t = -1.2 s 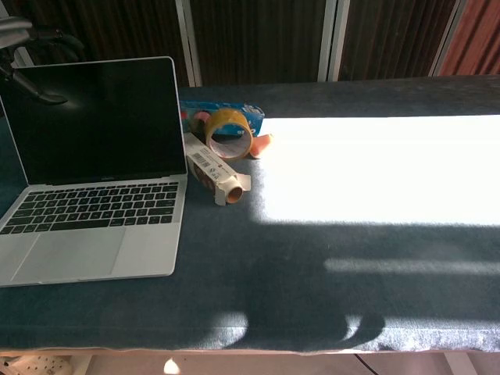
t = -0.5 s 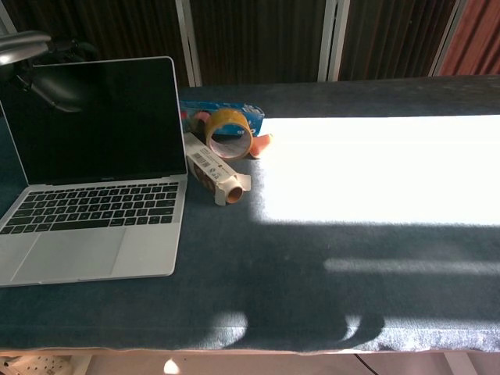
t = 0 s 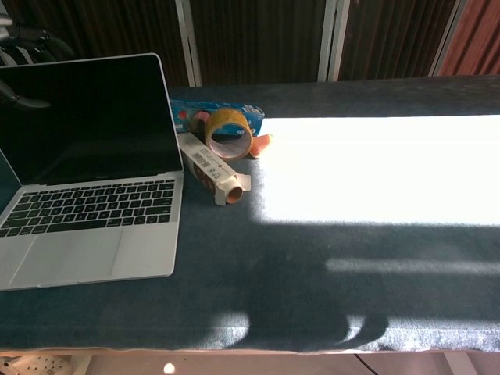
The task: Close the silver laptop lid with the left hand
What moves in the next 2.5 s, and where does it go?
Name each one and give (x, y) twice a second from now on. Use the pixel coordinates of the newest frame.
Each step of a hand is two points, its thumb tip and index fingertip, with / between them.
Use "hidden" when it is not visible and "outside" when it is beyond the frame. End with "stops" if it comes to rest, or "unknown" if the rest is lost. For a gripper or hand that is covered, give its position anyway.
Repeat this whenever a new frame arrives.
silver laptop: (87, 174) (85, 204) (83, 233) stops
black five-fingered robot hand: (49, 105)/(73, 55) (20, 179)/(58, 126) (5, 266)/(52, 210) (9, 320)/(64, 250) (4, 293)/(59, 223) outside

